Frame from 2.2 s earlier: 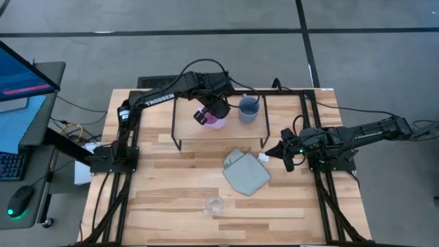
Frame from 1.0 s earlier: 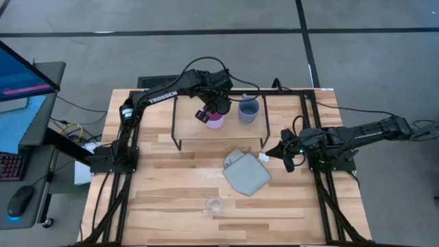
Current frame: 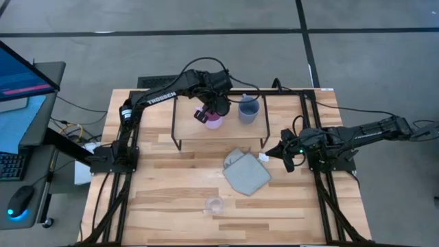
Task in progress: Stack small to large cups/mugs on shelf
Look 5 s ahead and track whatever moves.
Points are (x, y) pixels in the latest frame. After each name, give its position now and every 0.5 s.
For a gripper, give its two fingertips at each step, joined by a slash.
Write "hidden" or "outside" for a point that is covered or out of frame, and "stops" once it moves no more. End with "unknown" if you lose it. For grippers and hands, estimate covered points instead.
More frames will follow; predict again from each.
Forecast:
robot's left gripper: (219, 106)/(217, 109) (219, 102)/(216, 108) (218, 100)/(215, 105) (214, 89)/(212, 96) (208, 98)/(208, 104) (203, 100)/(202, 107) (185, 88)/(186, 95) (187, 105)/(189, 111) (196, 112)/(198, 117) (202, 112)/(203, 115) (201, 109)/(203, 111)

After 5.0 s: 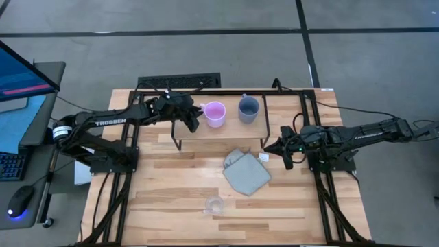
robot's left gripper: (201, 109)/(203, 111) (207, 110)/(209, 113) (206, 106)/(208, 109) (211, 102)/(213, 104) (211, 97)/(213, 99) (215, 101)/(216, 102) (206, 102)/(208, 104) (196, 95)/(197, 97) (192, 104)/(193, 107) (191, 114)/(192, 116) (194, 131)/(194, 134)
robot's right gripper: (264, 150)/(264, 150) (264, 151)/(264, 150) (264, 151)/(264, 150) (264, 151)/(264, 150) (264, 151)/(264, 150) (264, 151)/(264, 150) (264, 151)/(264, 150) (264, 147)/(264, 147) (262, 142)/(262, 142) (259, 145)/(259, 145) (253, 149)/(253, 149)

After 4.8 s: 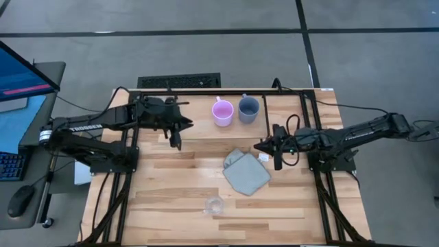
robot's left gripper: (192, 122)/(193, 124) (194, 138)/(194, 142) (195, 150)/(193, 159) (202, 167)/(201, 174) (208, 177)/(207, 185) (212, 188)/(212, 196) (212, 192)/(213, 200) (210, 193)/(211, 199) (211, 196)/(212, 201) (209, 195)/(210, 200) (208, 199)/(208, 199)
robot's right gripper: (254, 146)/(254, 146) (253, 149)/(253, 149) (253, 150)/(253, 150) (253, 154)/(253, 153) (254, 155)/(253, 155) (254, 158)/(254, 158) stops

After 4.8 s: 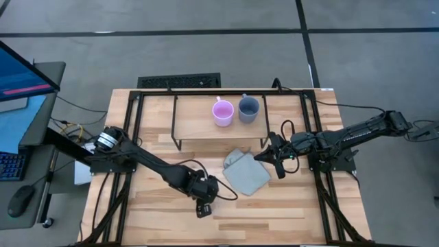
clear glass mug: (213, 205) (209, 206) (204, 187) (197, 147) (195, 121) (192, 120) (190, 118) (192, 117) (196, 116) stops
robot's left gripper: (208, 197)/(209, 200) (207, 200)/(207, 200) (204, 182)/(204, 182) (197, 139)/(197, 139) (198, 114)/(198, 114) (195, 109)/(195, 109) (198, 114)/(198, 114) (201, 113)/(201, 113) (204, 112)/(204, 112) (205, 111)/(203, 112) (204, 110)/(200, 114)
robot's right gripper: (255, 159)/(255, 159) (254, 159)/(254, 158) (254, 159)/(254, 158) (254, 159)/(254, 158) (254, 158)/(254, 157) (253, 151)/(253, 151) stops

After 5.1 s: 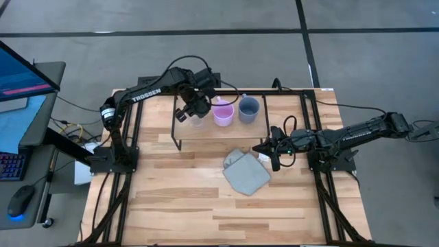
robot's left gripper: (203, 111)/(198, 115) (205, 106)/(201, 109) (200, 103)/(196, 108) (192, 97)/(188, 103) (181, 108)/(176, 112) (170, 104)/(169, 109) (168, 107)/(169, 112) (168, 108)/(171, 112) (165, 110)/(167, 114) (165, 112)/(168, 116) (166, 117)/(169, 121)
robot's right gripper: (253, 149)/(253, 149) (253, 149)/(253, 149) (253, 149)/(253, 149) (253, 149)/(253, 148) (253, 148)/(253, 147) (253, 143)/(253, 142) (255, 140)/(256, 140) (267, 128)/(267, 128) (274, 123)/(274, 123) stops

